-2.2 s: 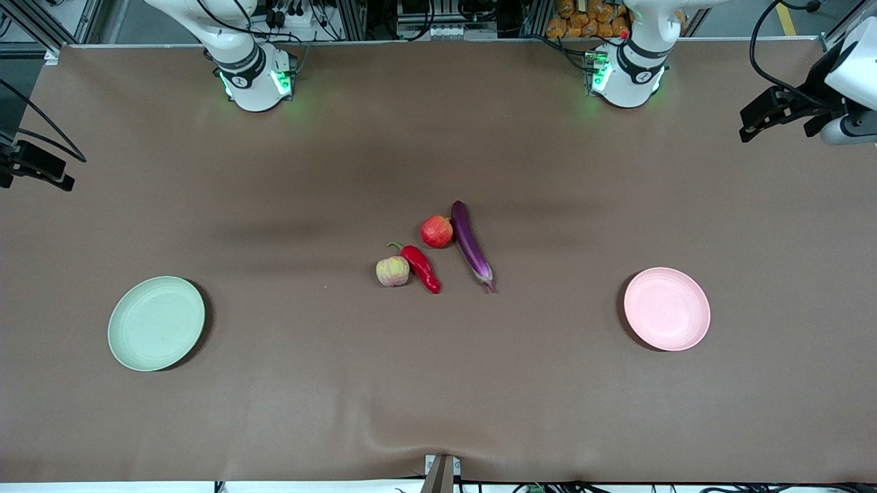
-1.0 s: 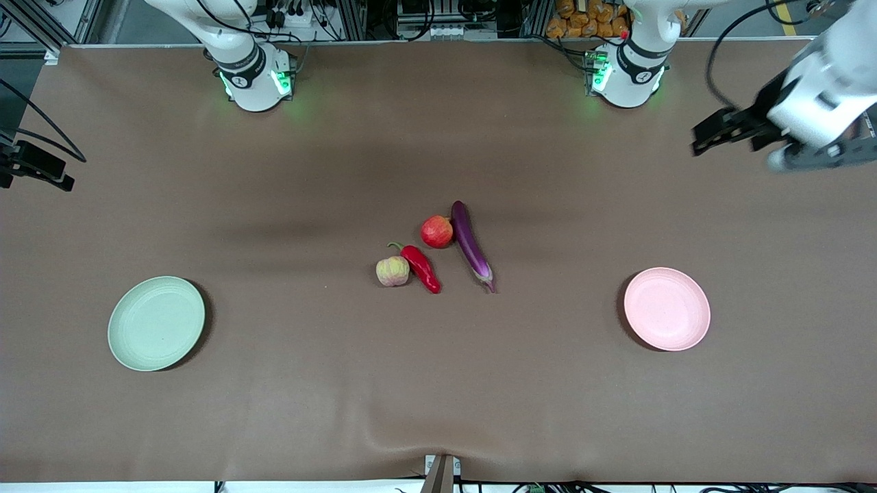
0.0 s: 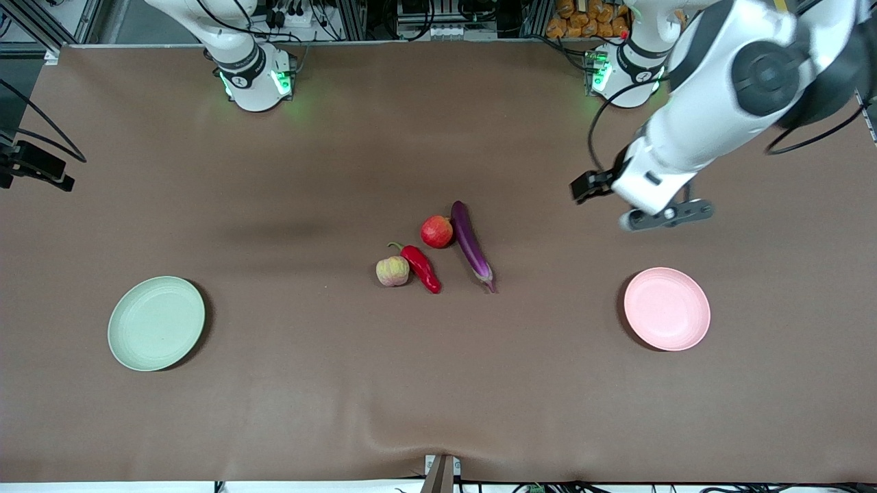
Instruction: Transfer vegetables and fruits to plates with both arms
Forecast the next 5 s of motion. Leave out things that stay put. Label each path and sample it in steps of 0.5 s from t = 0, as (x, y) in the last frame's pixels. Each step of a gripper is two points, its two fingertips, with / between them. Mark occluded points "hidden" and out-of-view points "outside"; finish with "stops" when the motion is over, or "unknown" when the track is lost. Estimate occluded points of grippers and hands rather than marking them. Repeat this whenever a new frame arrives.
purple eggplant: (471, 245) (471, 245) (471, 245) (471, 245) (472, 246) (478, 250) (538, 274) (601, 288) (648, 282) (667, 277) (675, 281)
robot's left gripper: (579, 201)/(625, 193) (515, 216)/(557, 206) (479, 228)/(515, 215) (467, 250)/(500, 236) (456, 251)/(485, 236) (462, 255)/(474, 248) (505, 278)/(518, 272) (593, 295)/(608, 291) (647, 285)/(661, 281) (658, 280)/(672, 277) (664, 286)/(677, 282)
robot's right gripper: (13, 183)/(70, 186) (13, 183)/(70, 186) (13, 184)/(70, 186) (13, 184)/(71, 187) (13, 189)/(70, 191) (15, 189)/(72, 192) (41, 203)/(95, 204) (145, 235)/(191, 231) (260, 273)/(300, 279) (340, 280)/(376, 289) (362, 272)/(398, 279)

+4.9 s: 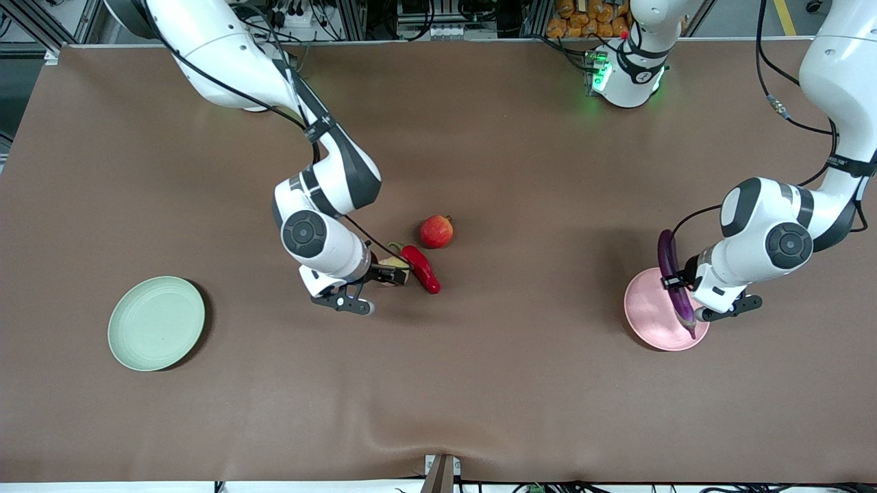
yellow-green peach: (392, 271) (392, 271) (390, 271) (278, 279) (132, 282) (102, 283) (137, 296) stops
robot's left gripper: (665, 285)/(678, 281) (662, 287)/(675, 283) (664, 290)/(681, 285) (661, 296)/(696, 287) (621, 300)/(655, 289) (529, 298)/(562, 281) (437, 302)/(466, 280) (413, 293)/(439, 278) (411, 288)/(440, 276) (413, 284)/(441, 275) (416, 278)/(433, 272)
robot's right gripper: (360, 273)/(396, 281) (368, 273)/(403, 279) (369, 276)/(397, 279) (284, 285)/(315, 292) (109, 283)/(139, 284) (84, 289)/(113, 290) (120, 300)/(147, 303) (102, 302)/(137, 302) (109, 301)/(142, 300) (145, 296)/(147, 295) (172, 288)/(173, 288)

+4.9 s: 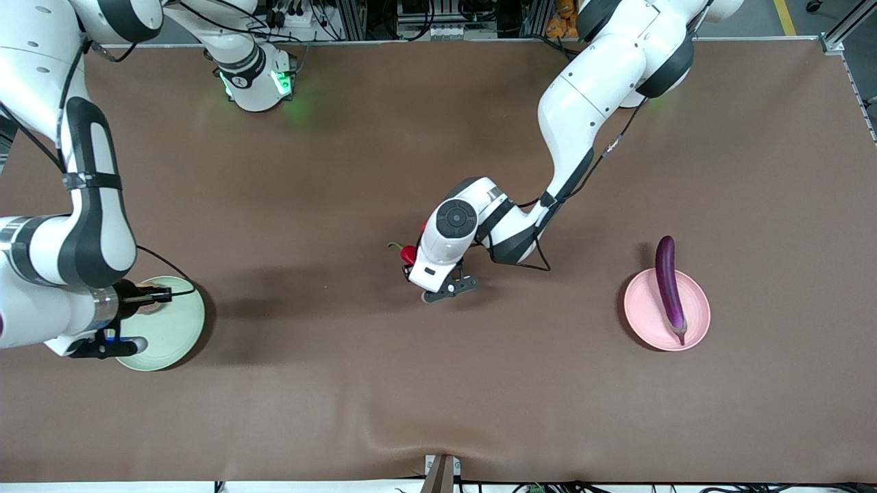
red chili pepper: (419, 267) (437, 270) (509, 305) (615, 300) (651, 294) (654, 297) (654, 303) stops
red pomegranate: (437, 231) (437, 231) (437, 231) (437, 231) (437, 231) (437, 231) (436, 235) (412, 247) (367, 262) (302, 278) (236, 294)
robot's left gripper: (414, 279)/(436, 272) (427, 283)/(437, 281) (507, 327)/(517, 323) (620, 317)/(631, 315) (651, 308)/(663, 307) (651, 309)/(663, 309) (650, 317)/(662, 318) (648, 319)/(663, 320) (645, 319)/(688, 320) (683, 271)/(736, 269) (702, 227)/(759, 222)
robot's right gripper: (168, 291)/(168, 291) (186, 286)/(186, 286) (243, 269)/(243, 269) (340, 268)/(341, 268) (406, 242)/(423, 250) (409, 229)/(441, 244) (417, 225)/(447, 238) (415, 238)/(439, 255) (342, 256)/(370, 275) (187, 281)/(221, 290) (133, 308)/(165, 315)

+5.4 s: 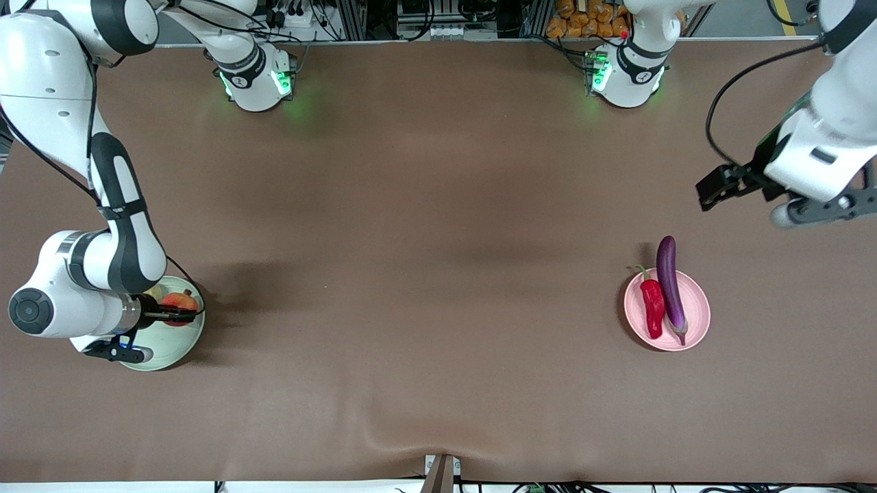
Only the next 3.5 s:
robot's left gripper: (704, 208)/(761, 198) (724, 182)/(780, 170) (724, 154)/(779, 141) (719, 152)/(774, 140) (721, 152)/(775, 140) (721, 152)/(776, 139) (721, 150)/(777, 141) (727, 148)/(785, 141)
robot's right gripper: (160, 309)/(190, 314) (146, 312)/(183, 316) (84, 303)/(130, 307) outside/(48, 236) (5, 187)/(60, 193) (9, 193)/(64, 199) outside/(55, 182) outside/(55, 180)

